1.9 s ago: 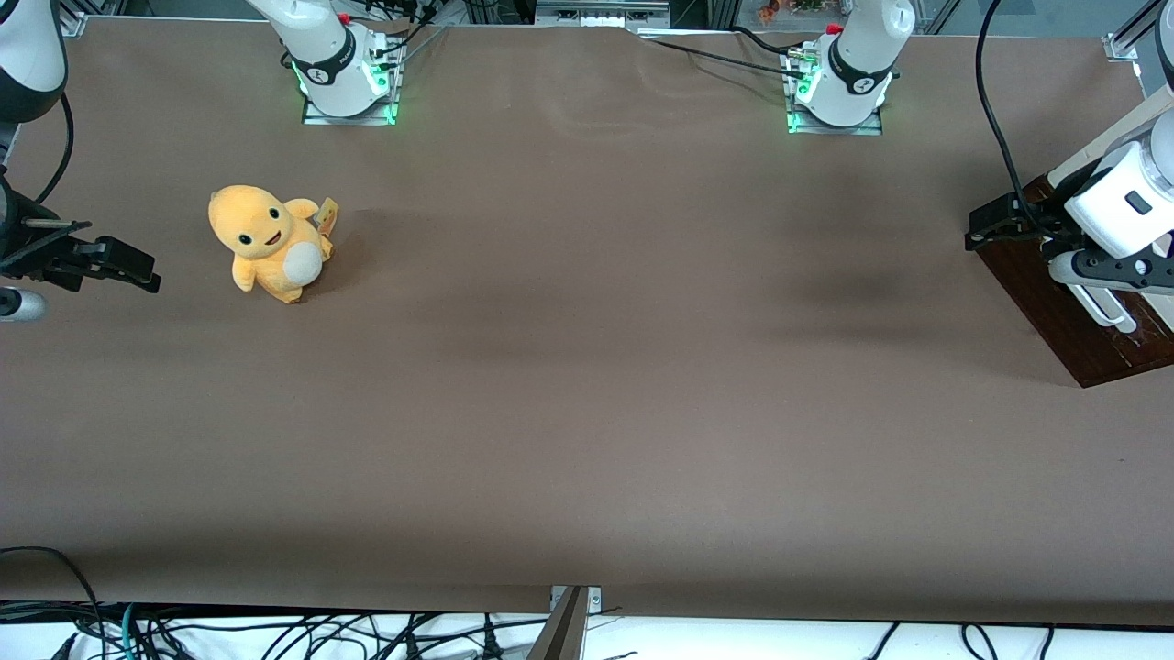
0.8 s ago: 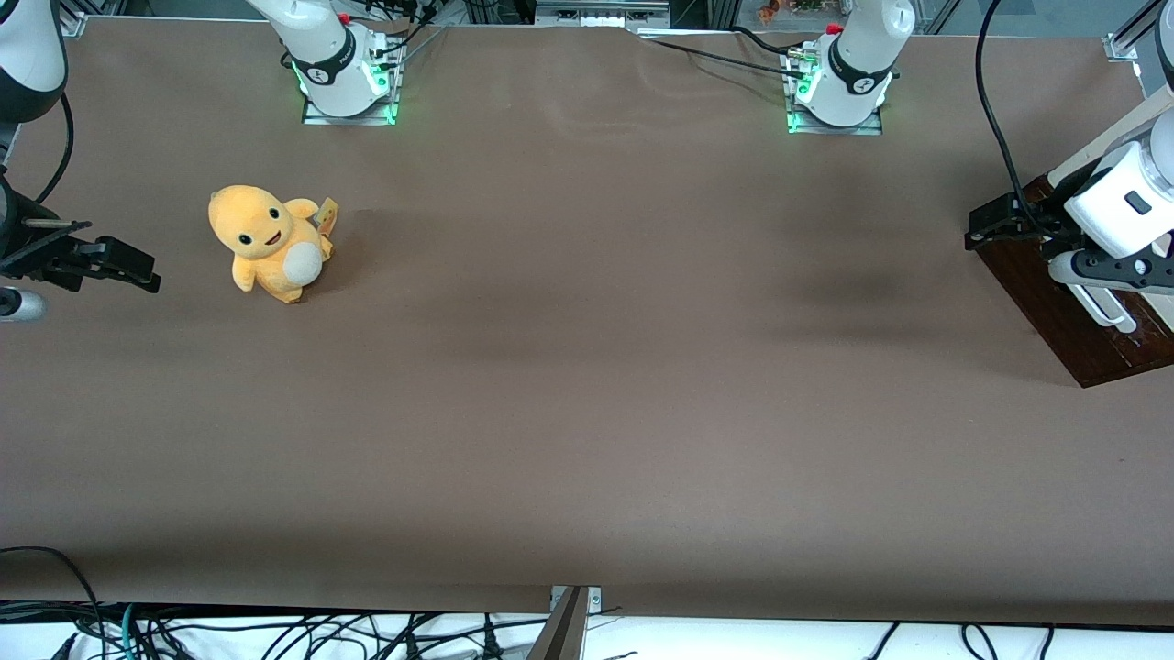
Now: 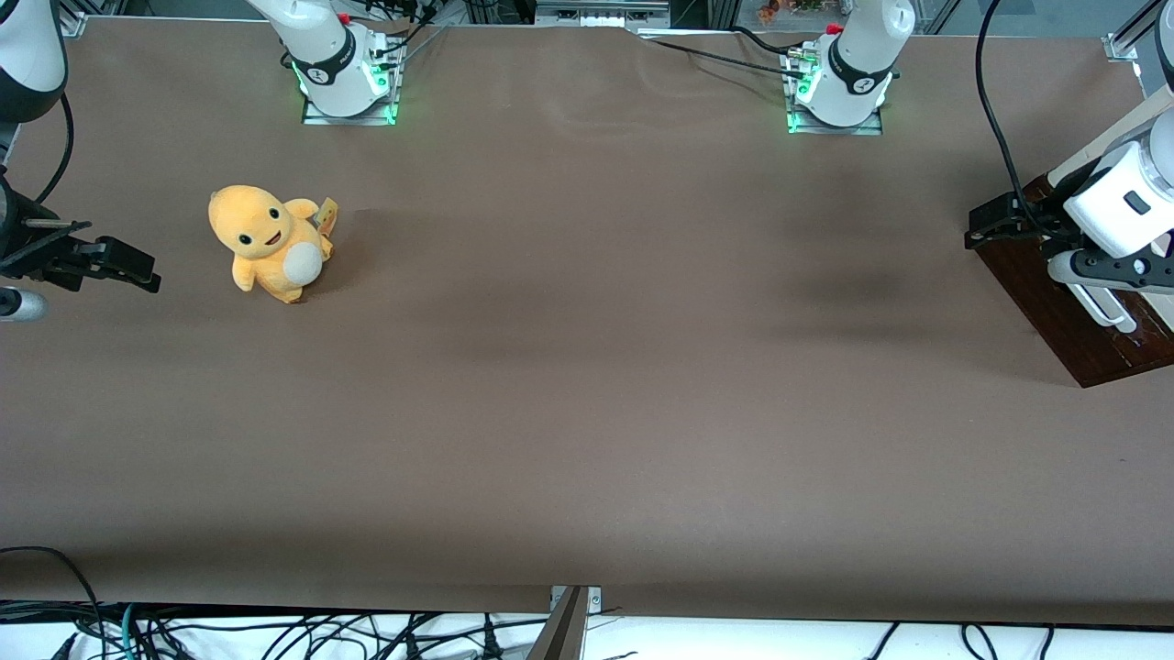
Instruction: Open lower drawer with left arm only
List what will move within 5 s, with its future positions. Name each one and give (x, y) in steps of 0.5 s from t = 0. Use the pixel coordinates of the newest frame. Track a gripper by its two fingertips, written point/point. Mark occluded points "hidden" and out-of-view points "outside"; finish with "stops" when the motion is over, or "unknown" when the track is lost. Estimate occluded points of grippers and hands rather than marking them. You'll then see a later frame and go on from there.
gripper: (968, 241)/(1039, 249) (971, 242)/(1042, 249) (960, 270)/(1031, 270) (947, 294)/(1015, 281) (976, 304)/(1041, 292) (1003, 312)/(1062, 306) (1035, 313)/(1092, 310) (1056, 310)/(1111, 309) (1065, 308)/(1111, 307) (1084, 307)/(1106, 306) (1091, 308)/(1105, 307)

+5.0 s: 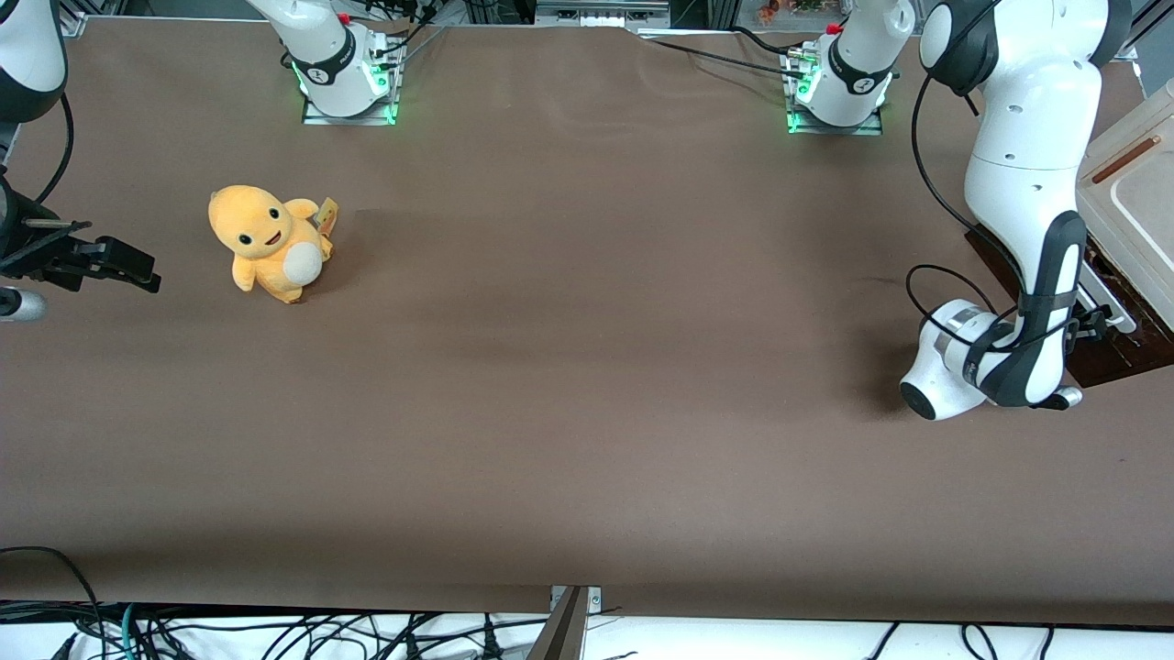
lower wooden drawer with metal handle: (1135, 268) (1129, 270) (1123, 272) (1116, 274) (1108, 278) (1100, 281) (1094, 282) stops
gripper: (1090, 308)/(1106, 307) (1090, 309)/(1104, 307) (1083, 313)/(1097, 311) (1074, 316)/(1088, 315) (1066, 320)/(1079, 319) (1057, 324)/(1071, 323) (1051, 327)/(1065, 326) (1048, 329)/(1061, 327) (1045, 330)/(1058, 328) (1025, 327)/(1046, 325) (976, 338)/(1029, 330)

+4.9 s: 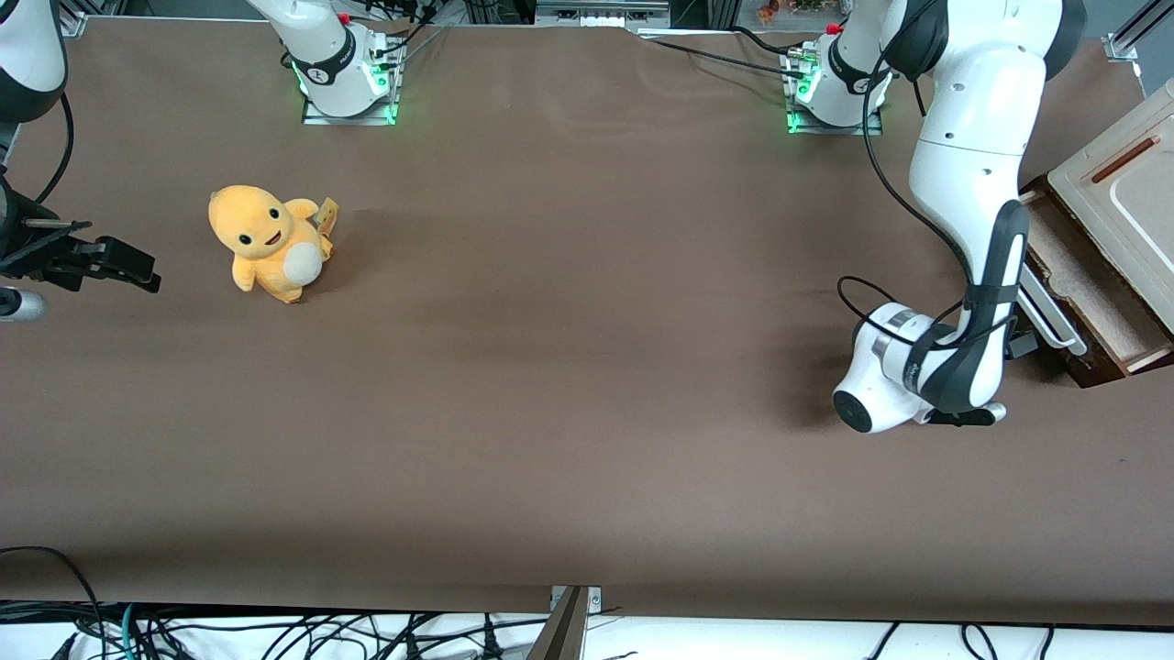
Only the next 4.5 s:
gripper: (982, 335)/(1030, 329) (945, 349)/(1001, 339) (911, 367)/(970, 349) (924, 373)/(983, 356) (949, 378)/(1008, 361) (981, 367)/(1044, 360) (985, 329)/(1052, 326) (962, 263)/(1034, 265) (951, 243)/(1022, 248) (957, 247)/(1028, 252)

